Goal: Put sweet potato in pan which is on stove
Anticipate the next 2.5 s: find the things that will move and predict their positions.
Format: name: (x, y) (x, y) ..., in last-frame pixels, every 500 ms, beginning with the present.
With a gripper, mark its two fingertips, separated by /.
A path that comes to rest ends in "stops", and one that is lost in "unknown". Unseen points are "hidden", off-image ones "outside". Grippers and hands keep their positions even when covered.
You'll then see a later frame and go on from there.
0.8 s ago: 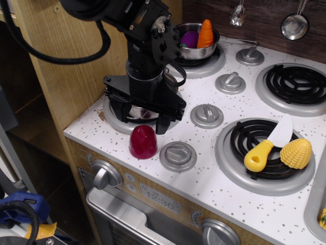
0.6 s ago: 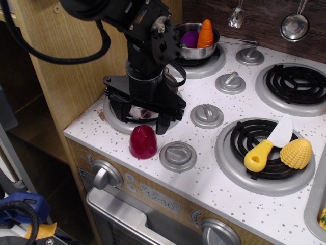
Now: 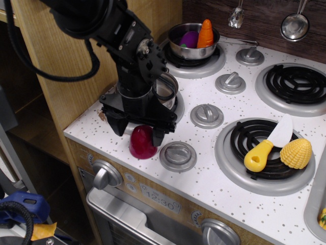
dark red toy sweet potato: (143, 142) (137, 135) (134, 107) (131, 79) (137, 80) (143, 88)
black robot gripper: (120, 135)/(156, 146) (119, 142)/(152, 150) (117, 112)/(149, 123) (115, 82)/(146, 96) (121, 82)/(151, 96) (128, 89)/(156, 101)

